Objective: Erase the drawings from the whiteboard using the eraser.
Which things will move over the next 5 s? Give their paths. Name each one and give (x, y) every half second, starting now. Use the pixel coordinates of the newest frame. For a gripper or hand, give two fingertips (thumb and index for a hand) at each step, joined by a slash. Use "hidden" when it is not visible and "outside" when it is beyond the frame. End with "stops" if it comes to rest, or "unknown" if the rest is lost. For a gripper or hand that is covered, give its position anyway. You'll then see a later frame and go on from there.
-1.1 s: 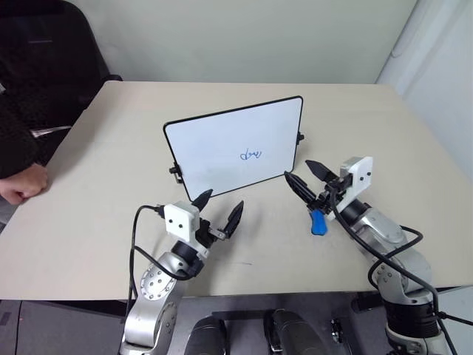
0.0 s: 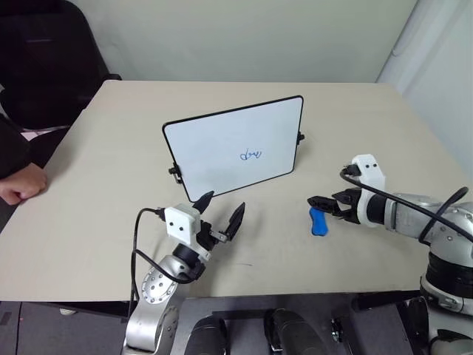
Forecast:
blue bone-shaped eraser: (319, 221) (319, 221) (320, 220) (316, 217) (315, 216) (314, 214) (285, 156) (255, 158) (243, 161) (246, 162) (261, 160)
left gripper: (214, 191)/(245, 202) (213, 190)/(244, 201) (213, 190)/(244, 201) (214, 189)/(245, 200) (214, 189)/(245, 200) (214, 189)/(245, 200) (205, 188)/(236, 198) (197, 187)/(228, 196) stops
right gripper: (307, 200)/(332, 195) (306, 218)/(329, 213) (310, 223)/(328, 217) (313, 223)/(321, 218) (313, 221)/(320, 217) (313, 219)/(319, 215) (282, 164)/(289, 160) (254, 167)/(260, 163) (243, 169)/(249, 165) (245, 170)/(251, 166) (260, 168)/(266, 164)

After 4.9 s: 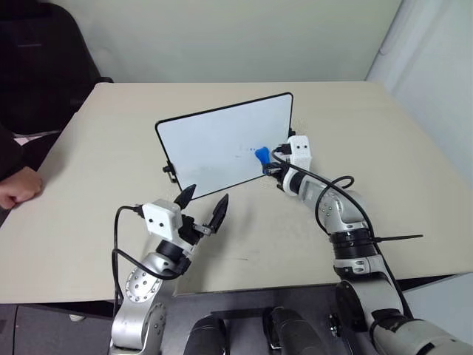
blue bone-shaped eraser: (265, 160) (249, 163) (235, 163) (253, 158) (262, 157) (227, 160) (230, 158) (240, 153) (222, 148) (222, 147) (261, 162)
right gripper: (263, 167)/(269, 163) (248, 171)/(254, 167) (234, 171)/(240, 167) (251, 166)/(257, 162) (261, 164)/(267, 160) (226, 166)/(232, 163) (229, 164)/(235, 160) (239, 160)/(245, 156) (221, 155)/(227, 151) (222, 155)/(227, 151) (259, 169)/(265, 166)
human hand: (13, 206)/(16, 201) (9, 208)/(12, 203) (9, 208)/(12, 203) (10, 207)/(13, 203) (7, 209)/(10, 204) (0, 214)/(2, 209) (2, 212)/(5, 208) outside outside outside outside

